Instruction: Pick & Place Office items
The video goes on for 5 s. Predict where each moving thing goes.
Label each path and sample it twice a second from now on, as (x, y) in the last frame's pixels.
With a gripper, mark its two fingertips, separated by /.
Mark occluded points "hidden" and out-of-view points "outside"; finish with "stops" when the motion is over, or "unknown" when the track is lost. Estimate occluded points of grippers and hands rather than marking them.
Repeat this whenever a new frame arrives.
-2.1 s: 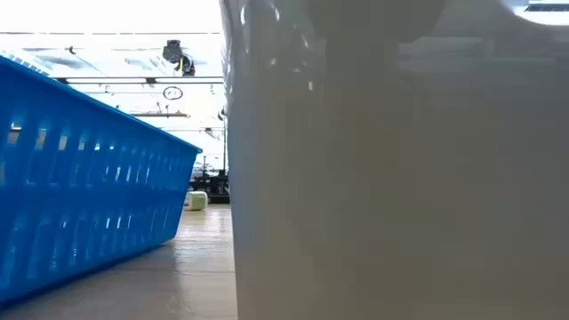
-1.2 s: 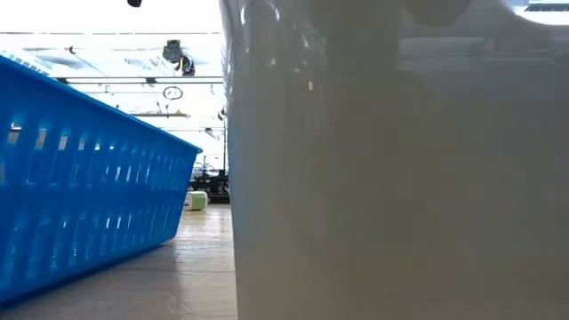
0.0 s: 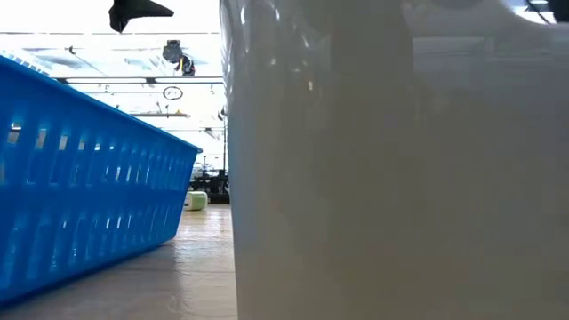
left gripper: (172, 13)/(174, 0) (167, 26)/(170, 0) stops

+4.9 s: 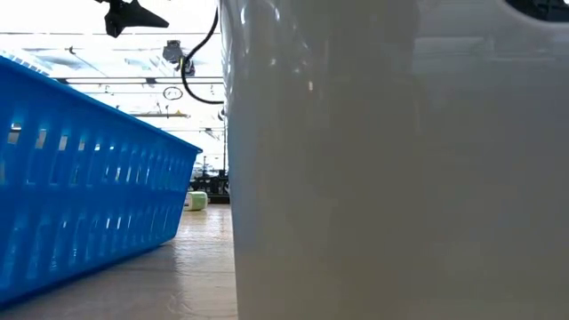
left gripper: (169, 25)/(171, 0) (169, 25)/(171, 0) (169, 24)/(171, 0) (169, 24)/(171, 0) (169, 24)/(171, 0) (169, 24)/(171, 0) (172, 16)/(174, 0) (175, 13)/(177, 0) (186, 23)/(191, 0) (195, 21)/(200, 0) (197, 16)/(201, 0)

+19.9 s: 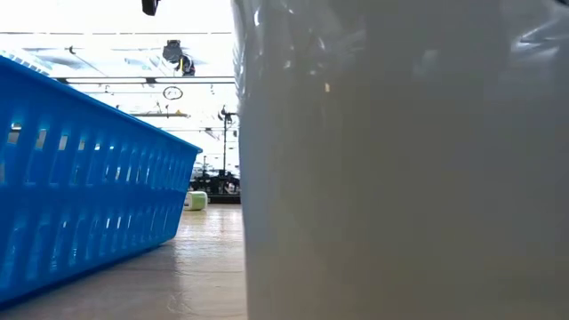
left gripper: outside outside outside outside outside outside (133, 45)/(153, 29) (156, 81)/(178, 71) (178, 105)/(199, 97) (190, 129)/(211, 124) (186, 155)/(209, 150)

